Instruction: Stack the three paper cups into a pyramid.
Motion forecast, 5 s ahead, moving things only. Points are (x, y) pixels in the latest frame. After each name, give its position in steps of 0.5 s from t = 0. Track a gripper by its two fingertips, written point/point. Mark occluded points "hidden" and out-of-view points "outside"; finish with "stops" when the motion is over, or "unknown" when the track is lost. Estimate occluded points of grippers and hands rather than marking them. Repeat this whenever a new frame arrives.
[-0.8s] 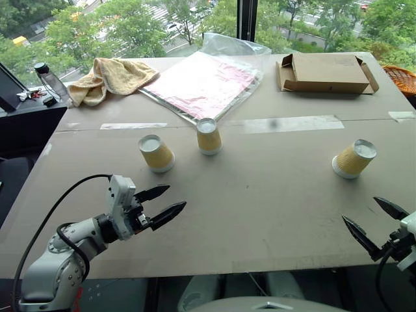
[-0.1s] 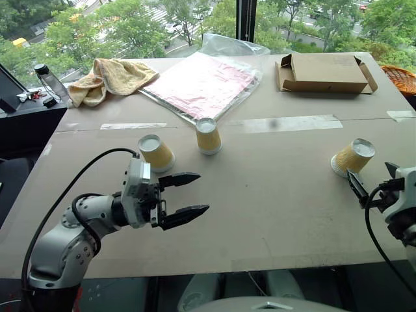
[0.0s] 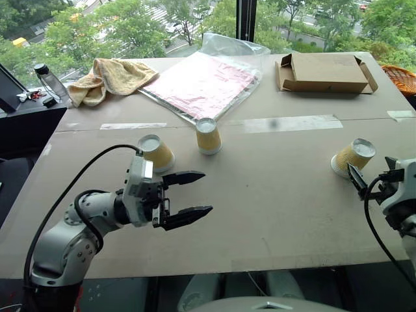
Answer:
yellow paper cup: (353, 159) (354, 155) (313, 157) (272, 159) (271, 161) (271, 162) (271, 162) (271, 162) (271, 162) (271, 162) (275, 162)
yellow paper cup: (208, 136) (208, 136) (208, 136) (208, 136) (208, 136) (208, 136) (208, 136) (210, 135) (221, 147) (235, 162) (246, 166)
left gripper: (206, 174)/(213, 207) (214, 180)/(222, 216) (197, 182)/(207, 215) (180, 183)/(192, 214) (177, 169)/(193, 194) (175, 153)/(196, 169) (186, 131)/(210, 142) (198, 124)/(222, 133) (216, 135)/(233, 145) (235, 149)/(245, 162) (248, 153)/(255, 167)
right gripper: (347, 162)/(385, 157) (348, 151)/(381, 147) (309, 155)/(331, 146) (270, 159)/(282, 145) (270, 165)/(286, 145) (270, 170)/(292, 145) (287, 193)/(311, 157) (295, 205)/(321, 168) (300, 214)/(327, 179) (304, 223)/(334, 190) (305, 224)/(336, 192)

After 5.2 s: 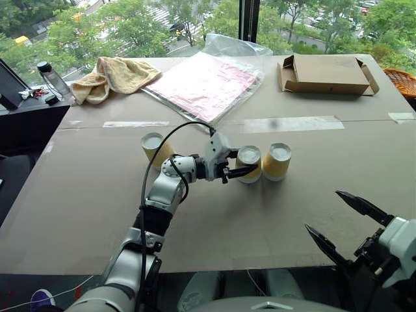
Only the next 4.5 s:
yellow paper cup: (157, 153) (157, 153) (157, 153) (157, 153) (161, 150) (185, 140) (249, 121) (269, 134) (275, 137) (275, 137)
left gripper: (251, 152)/(258, 166) (229, 144)/(242, 165) (175, 154)/(192, 169) (140, 152)/(160, 163) (150, 141)/(169, 150) (183, 132)/(196, 139) (252, 114)/(260, 126) (273, 126)/(280, 141) (265, 129)/(274, 145) (229, 126)/(242, 145)
right gripper: (304, 223)/(335, 191) (294, 216)/(320, 182) (306, 198)/(321, 161) (317, 187)/(326, 148) (331, 192)/(340, 151) (338, 195)/(351, 156) (349, 200)/(367, 164) (354, 203)/(375, 168) (352, 202)/(374, 168) (348, 200)/(371, 168)

